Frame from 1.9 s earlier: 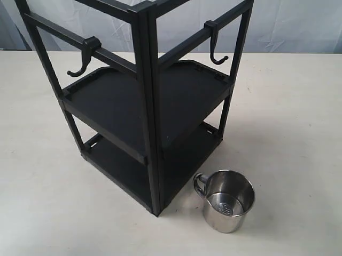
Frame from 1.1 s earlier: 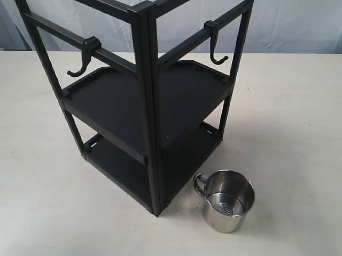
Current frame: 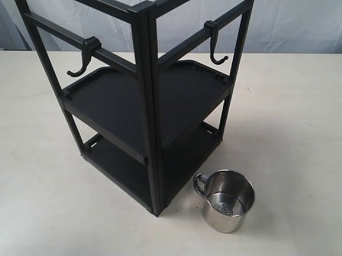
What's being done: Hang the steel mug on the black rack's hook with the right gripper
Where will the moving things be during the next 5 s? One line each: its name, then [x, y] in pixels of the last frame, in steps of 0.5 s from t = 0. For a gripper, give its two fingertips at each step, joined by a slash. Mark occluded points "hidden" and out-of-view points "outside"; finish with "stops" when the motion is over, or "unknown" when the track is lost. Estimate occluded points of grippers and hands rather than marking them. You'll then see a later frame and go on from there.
steel mug: [227, 201] [227, 201] [227, 201] [227, 201] [227, 201] [229, 203] [231, 205] [233, 203] [264, 144] [292, 100] [332, 47]
right gripper: outside outside outside [304, 98]/[307, 95] [281, 138]/[285, 133] [271, 160]/[275, 158] [261, 182]/[265, 182] [253, 197]/[257, 198] [282, 133]/[286, 129] [312, 96]/[316, 89] outside

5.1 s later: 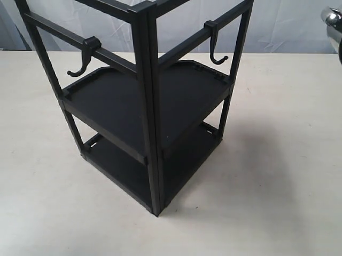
steel mug: [341, 36] [318, 49] [290, 70] hidden hidden hidden [312, 53] [244, 139] [237, 199] [246, 226] [257, 211]
right gripper: outside outside [313, 66]/[317, 59] outside outside outside [338, 55]/[341, 49] [266, 130]/[270, 122] [257, 183]/[262, 174] [264, 206]/[271, 195] [277, 193]/[283, 182]

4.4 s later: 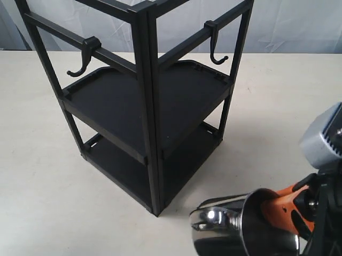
steel mug: [244, 229] [255, 214] [266, 199] [276, 177] [285, 128] [273, 101] [261, 110] [286, 164] [282, 222] [256, 241] [305, 147]
right gripper: [261, 209]/[268, 198] [274, 195]/[281, 185] [287, 182]/[293, 172] [299, 164]/[305, 154] [306, 125]/[311, 117] [293, 100]/[299, 93] [285, 107]/[290, 98] [304, 149]/[310, 139] [296, 195]/[302, 183] [271, 216]/[278, 203] outside

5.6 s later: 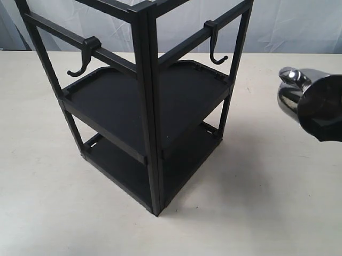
steel mug: [315, 102] [285, 70] [261, 77] [257, 78] [254, 79] [253, 79] [248, 83] [238, 91] [228, 99] stops
right gripper: [339, 103]/[341, 97] [306, 73]/[310, 67] [283, 80]/[288, 75] [277, 82]/[282, 76] [272, 83]/[277, 78] [271, 84]/[276, 78] [267, 86]/[272, 81] [257, 91]/[263, 86] [248, 96]/[254, 91] [241, 94]/[273, 88] [244, 91]/[286, 84]

